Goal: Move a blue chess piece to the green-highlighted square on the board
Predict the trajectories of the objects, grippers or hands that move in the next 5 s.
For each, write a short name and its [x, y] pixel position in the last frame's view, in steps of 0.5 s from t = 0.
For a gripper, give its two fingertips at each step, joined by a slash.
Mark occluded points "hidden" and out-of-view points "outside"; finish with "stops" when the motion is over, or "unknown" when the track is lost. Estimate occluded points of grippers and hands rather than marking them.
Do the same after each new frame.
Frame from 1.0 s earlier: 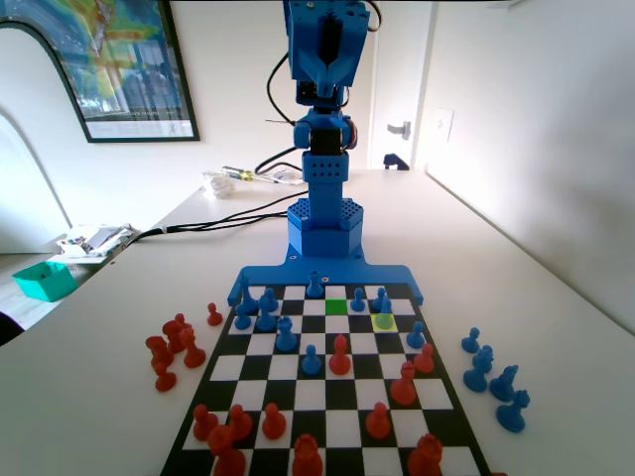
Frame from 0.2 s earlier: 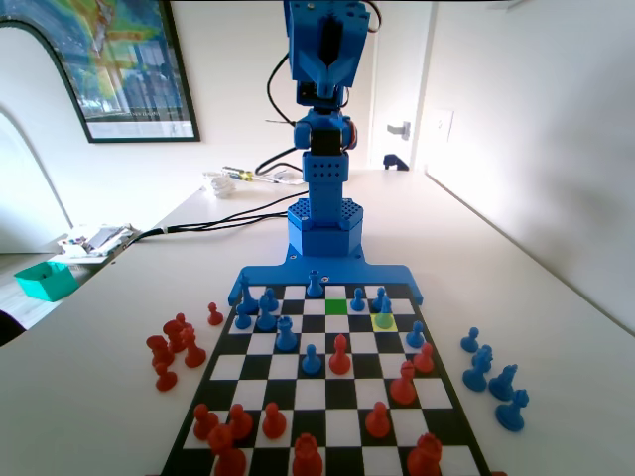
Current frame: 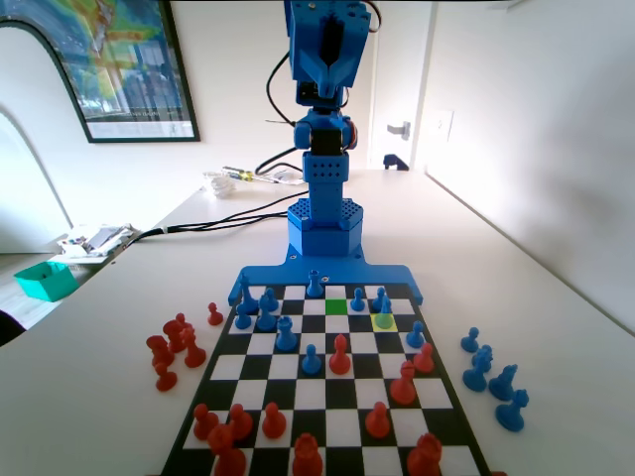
blue chess knight: [384, 315] [384, 315] [384, 315] [384, 315] [384, 315] [384, 315] [384, 315] [384, 315] [386, 314] [385, 311] [369, 305]
gripper: [326, 127]/[326, 127] [330, 129]/[330, 129] [354, 164]/[354, 164] [374, 239]/[374, 239] [385, 291]/[390, 303] [382, 303]/[387, 315] [381, 311]/[386, 324] [381, 313]/[385, 321] [380, 310]/[381, 314] [377, 305]/[378, 306] [363, 295]/[363, 296]

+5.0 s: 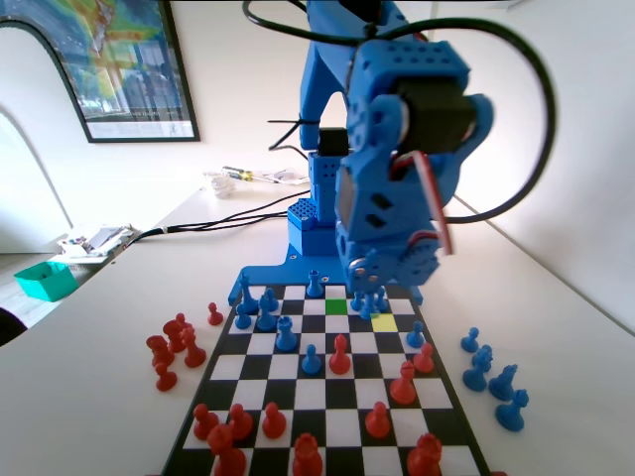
blue chess knight: [369, 305] [341, 289] [339, 295] stops
gripper: [363, 295]/[363, 296] [338, 277]/[338, 279] [337, 281]/[337, 283] [336, 287]/[336, 289] [335, 287]/[339, 308] [348, 258]/[349, 261] [370, 161]/[370, 161] [339, 103]/[339, 103] [328, 134]/[328, 134] [327, 129]/[327, 129] [326, 127]/[326, 127]

